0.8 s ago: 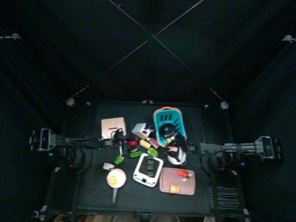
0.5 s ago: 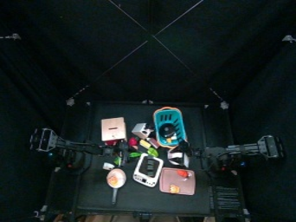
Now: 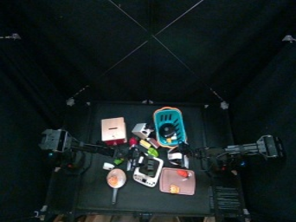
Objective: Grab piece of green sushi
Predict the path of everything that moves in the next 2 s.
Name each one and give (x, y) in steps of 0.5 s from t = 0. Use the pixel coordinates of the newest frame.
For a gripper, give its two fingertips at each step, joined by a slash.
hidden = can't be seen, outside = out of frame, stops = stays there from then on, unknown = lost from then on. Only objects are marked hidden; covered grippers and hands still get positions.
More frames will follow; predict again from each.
left gripper: (133, 164)/(136, 149) (136, 158)/(137, 145) stops

